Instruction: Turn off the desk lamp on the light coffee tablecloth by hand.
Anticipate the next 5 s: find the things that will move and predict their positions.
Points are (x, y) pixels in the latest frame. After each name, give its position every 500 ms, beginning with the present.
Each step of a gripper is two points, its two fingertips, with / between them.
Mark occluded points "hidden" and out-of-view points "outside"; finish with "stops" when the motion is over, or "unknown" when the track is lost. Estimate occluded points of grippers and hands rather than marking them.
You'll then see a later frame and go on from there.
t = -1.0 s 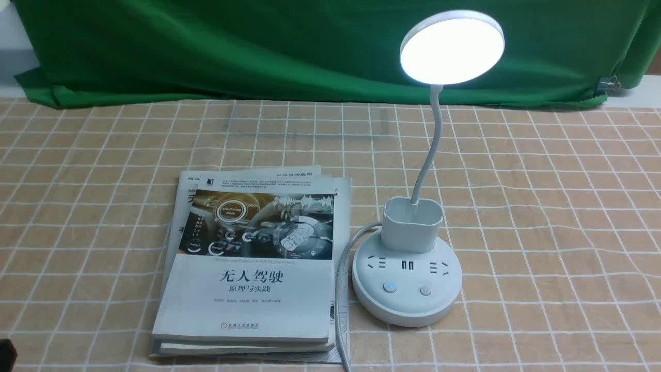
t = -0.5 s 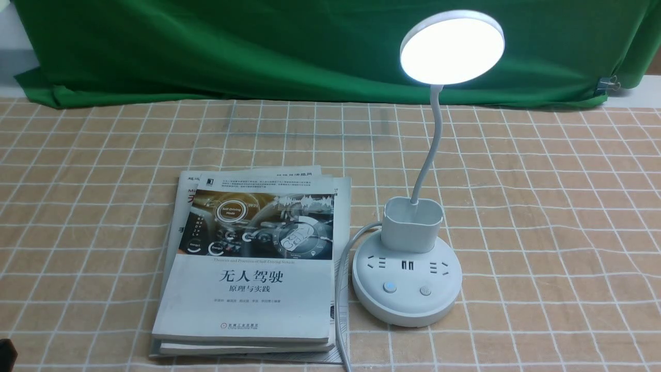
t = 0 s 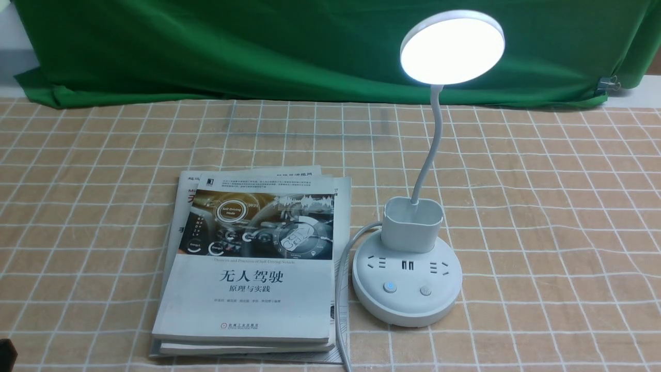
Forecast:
black robot gripper: outside outside (644, 307)/(648, 314) (497, 284)/(504, 301) (401, 280)/(409, 294) (389, 277)/(396, 289) (390, 276)/(397, 290) (391, 277)/(398, 290) (392, 272)/(399, 285) (389, 272)/(396, 285) (408, 265)/(415, 279)

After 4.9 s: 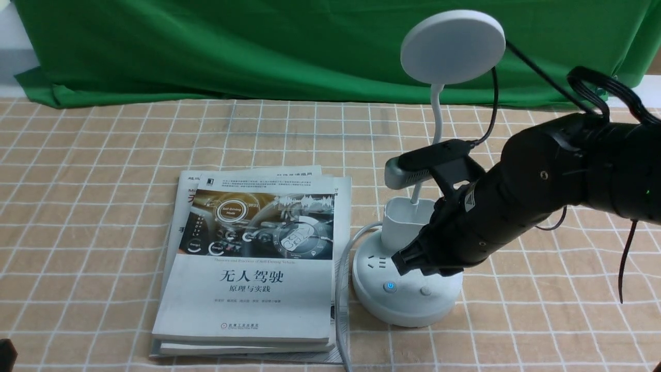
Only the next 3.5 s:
black robot gripper: (393, 258)/(400, 273) (468, 290)/(476, 304) (572, 281)/(576, 296) (634, 275)/(636, 291) outside outside outside outside

